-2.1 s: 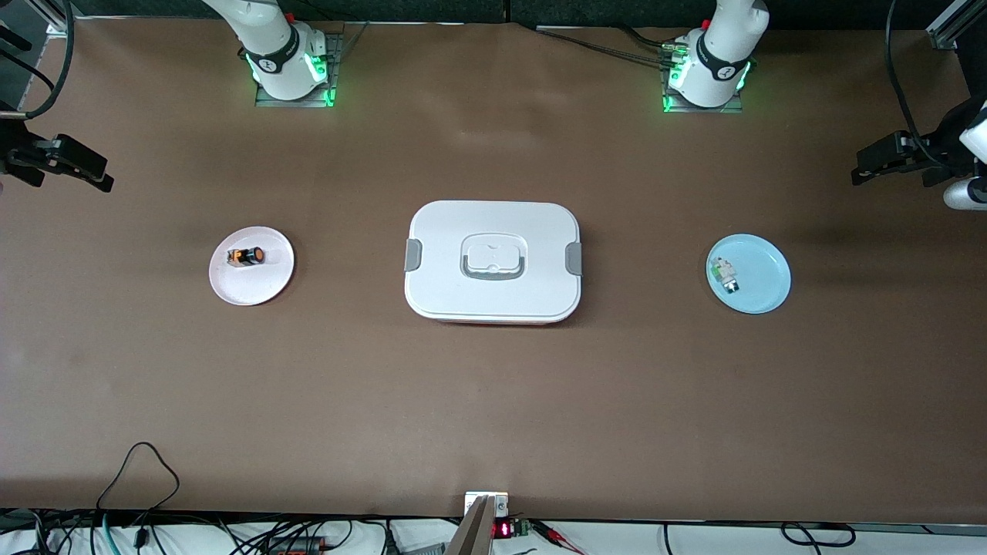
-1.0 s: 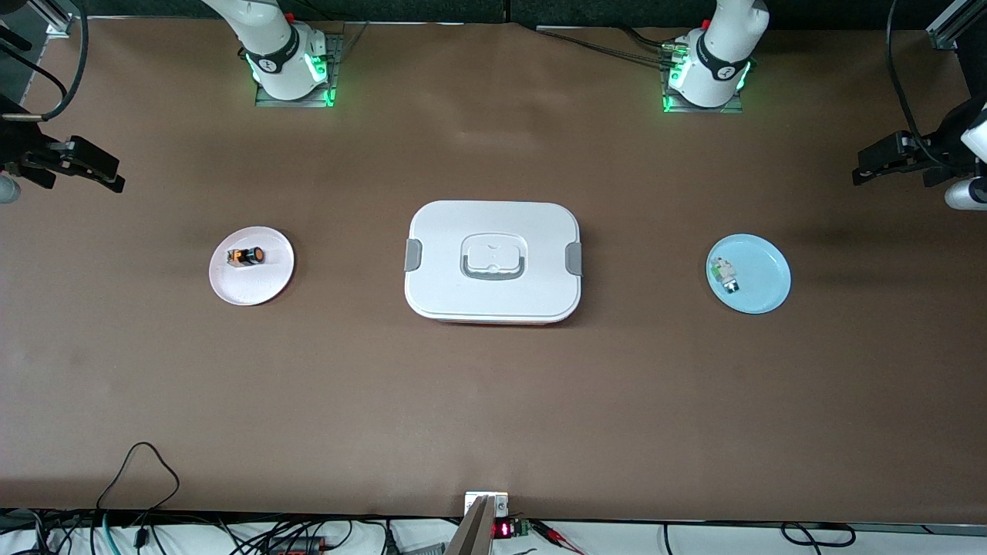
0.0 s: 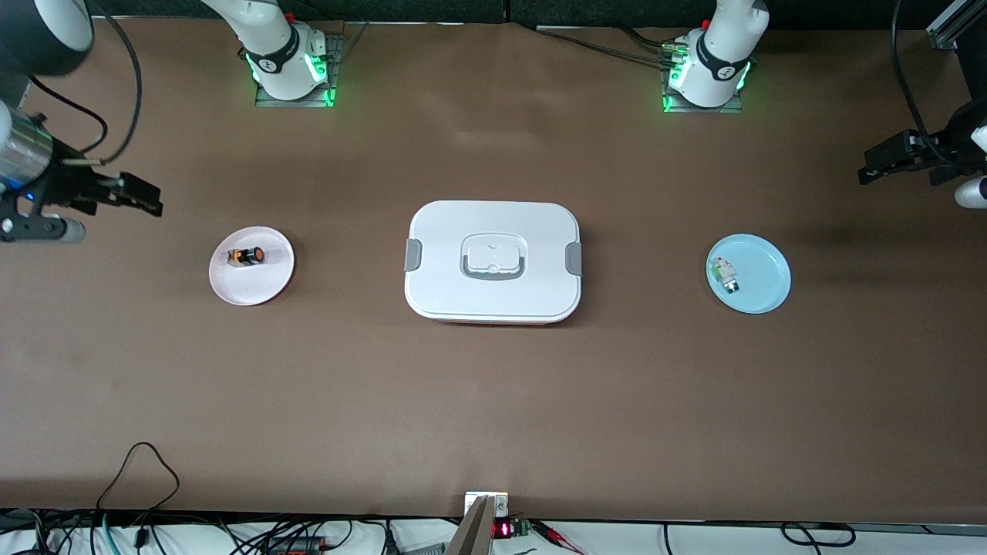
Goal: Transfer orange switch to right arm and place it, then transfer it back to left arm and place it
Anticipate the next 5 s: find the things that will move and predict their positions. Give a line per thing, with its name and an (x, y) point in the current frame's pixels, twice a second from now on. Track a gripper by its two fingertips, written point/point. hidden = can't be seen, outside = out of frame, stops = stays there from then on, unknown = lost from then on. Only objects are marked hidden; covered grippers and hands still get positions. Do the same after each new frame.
robot's right gripper: (95, 209)/(155, 211) (146, 256)/(199, 257) (175, 267)/(222, 268) (198, 269)/(242, 270) (207, 263)/(248, 265) (206, 261)/(246, 264) (215, 259)/(254, 261) (218, 255)/(257, 256) (223, 253)/(261, 253) (226, 255)/(263, 253) (238, 257)/(266, 253)

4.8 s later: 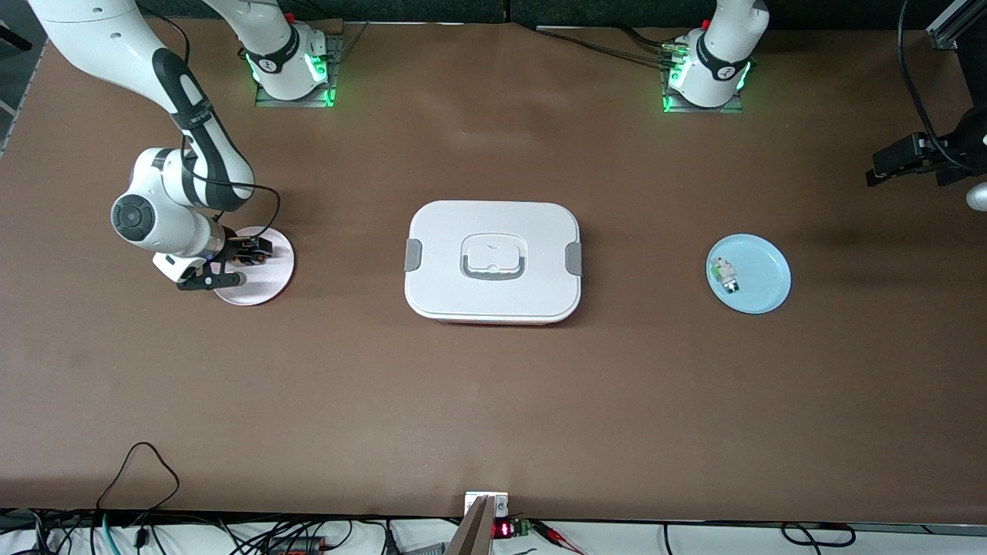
orange and black switch: (245, 256) (246, 256) (252, 255) (303, 245) (355, 236) (412, 228) (464, 214) (492, 198) (501, 190) stops
robot's left gripper: (869, 181)/(934, 181) (868, 180)/(933, 180) (867, 180)/(932, 180) (865, 177)/(930, 178) (789, 155)/(840, 166) (726, 174)/(741, 186) (663, 207)/(657, 211) (560, 182)/(559, 189) (523, 184)/(524, 193) (499, 179)/(505, 187) (500, 183)/(503, 190)
robot's right gripper: (230, 256)/(264, 253) (240, 261)/(269, 255) (234, 268)/(265, 258) (248, 279)/(283, 262) (283, 277)/(319, 248) (409, 253)/(438, 216) (462, 244)/(483, 202) (504, 219)/(512, 173) (517, 210)/(521, 164) stops

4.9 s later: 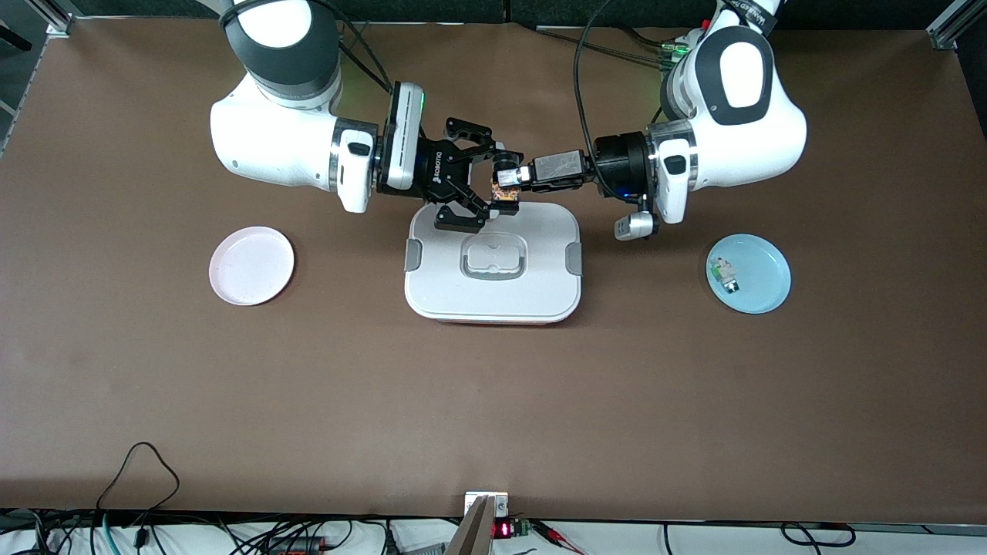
orange and black switch: (504, 183) (503, 183) (502, 182) (503, 183) (532, 182) (603, 189) (646, 191) hidden hidden (756, 268) (757, 272)
robot's left gripper: (497, 181)/(501, 188) (500, 187)/(502, 192) (500, 187)/(502, 192) (499, 188)/(504, 193) (528, 184)/(539, 192) (595, 192)/(609, 201) (642, 207)/(652, 220) (707, 226)/(713, 242) (753, 252)/(757, 268) (752, 259)/(755, 273) (756, 266)/(759, 280)
robot's right gripper: (519, 208)/(522, 162) (518, 208)/(522, 161) (518, 208)/(522, 161) (513, 214)/(518, 152) (475, 247)/(485, 185) (384, 307)/(405, 247) (357, 287)/(388, 237) (308, 259)/(354, 239) (143, 224)/(205, 219) (57, 219)/(122, 225) (50, 206)/(115, 211)

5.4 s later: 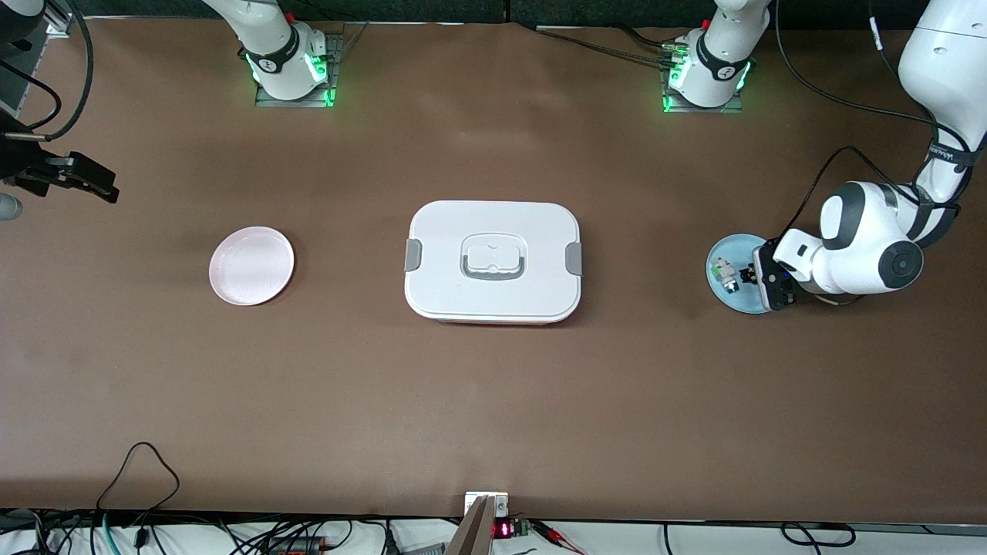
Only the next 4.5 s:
robot's left gripper: (752, 266)/(755, 282) (753, 247)/(769, 284) (790, 235)/(820, 275) (778, 223)/(832, 255) (816, 205)/(878, 210) (816, 170)/(877, 165) (818, 176)/(878, 173) (819, 183)/(881, 183) (828, 184)/(889, 184) (831, 187)/(892, 185)

